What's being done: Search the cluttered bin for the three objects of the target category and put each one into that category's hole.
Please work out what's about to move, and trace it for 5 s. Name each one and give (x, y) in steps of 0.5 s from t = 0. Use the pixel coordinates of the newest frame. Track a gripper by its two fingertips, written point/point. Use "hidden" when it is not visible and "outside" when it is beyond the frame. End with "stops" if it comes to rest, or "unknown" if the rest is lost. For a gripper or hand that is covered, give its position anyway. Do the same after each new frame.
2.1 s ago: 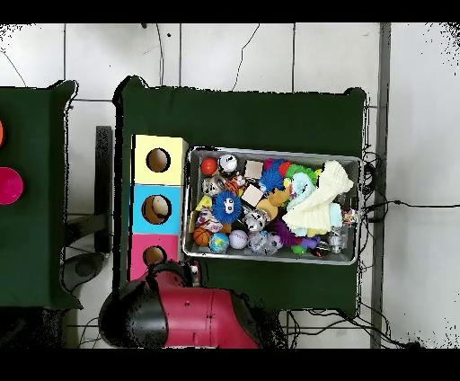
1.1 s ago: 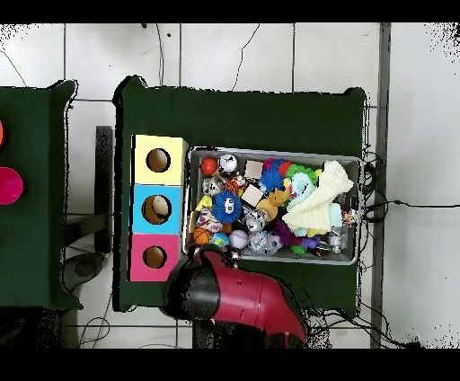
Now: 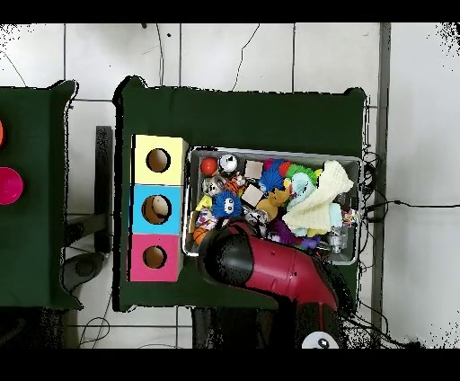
robot gripper: (227, 225)/(255, 231) (231, 210)/(259, 217) (239, 203)/(266, 211) (267, 203)/(293, 214) (276, 202)/(300, 215) (271, 198)/(294, 213) (264, 194)/(287, 209) (260, 191)/(283, 206) (258, 191)/(281, 206) stops

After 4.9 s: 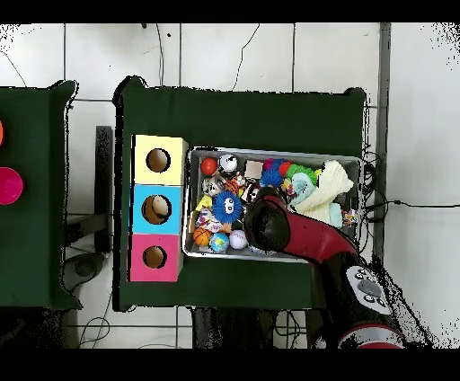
robot gripper: (255, 192)/(278, 207) (255, 195)/(278, 209) (259, 197)/(282, 211) (262, 198)/(285, 213) (264, 198)/(287, 213) (264, 199)/(287, 214) (263, 202)/(285, 215) (272, 200)/(294, 214) (276, 200)/(298, 214) (272, 200)/(294, 214) (273, 201)/(291, 213)

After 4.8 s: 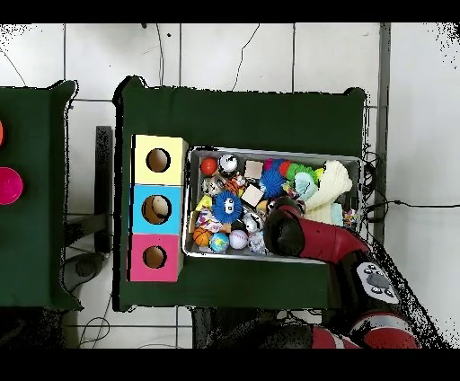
robot gripper: (272, 200)/(293, 214) (274, 202)/(288, 212) (275, 204)/(285, 210) (278, 204)/(286, 210) (283, 205)/(292, 211) (280, 206)/(289, 211) (277, 206)/(286, 212) (261, 212)/(270, 218) (236, 229)/(245, 235) (220, 242)/(229, 248) (207, 249)/(216, 254)

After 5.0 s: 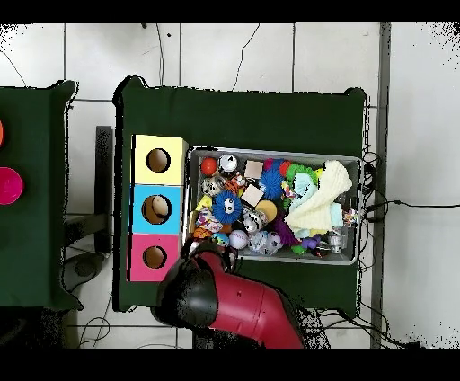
robot gripper: (207, 249)/(216, 254) (193, 252)/(203, 258) (179, 261)/(188, 267) (171, 264)/(181, 270) (162, 265)/(172, 270) (153, 266)/(162, 271) (150, 260)/(160, 266) (149, 250)/(159, 256) (150, 243)/(159, 249) (156, 240)/(166, 246) (165, 238)/(174, 243)

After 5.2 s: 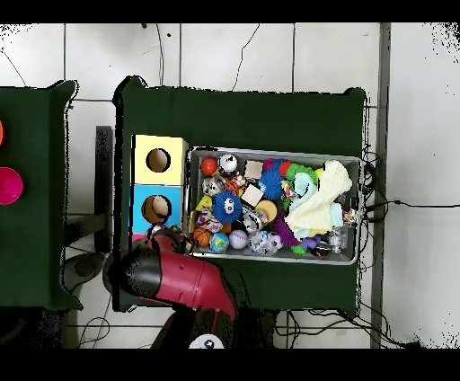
tan toy animal: hidden hidden hidden hidden (159, 249) (150, 256) (149, 257) (154, 262) (156, 261) (155, 262) (155, 257)
robot gripper: (167, 237)/(177, 242) (159, 242)/(168, 247) (159, 244)/(168, 250) (159, 248)/(168, 254) (154, 251)/(164, 257) (144, 259)/(153, 265) (143, 260)/(152, 266) (147, 264)/(157, 270) (150, 263)/(159, 269) (149, 264)/(158, 270) (147, 259)/(156, 265)

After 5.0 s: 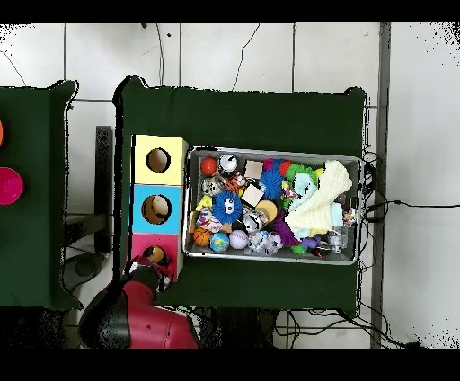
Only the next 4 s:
robot gripper: (147, 259)/(156, 265) (148, 258)/(157, 264) (149, 258)/(158, 264) (142, 258)/(165, 270) (138, 259)/(161, 272) (135, 261)/(159, 274) (139, 259)/(163, 272) stops

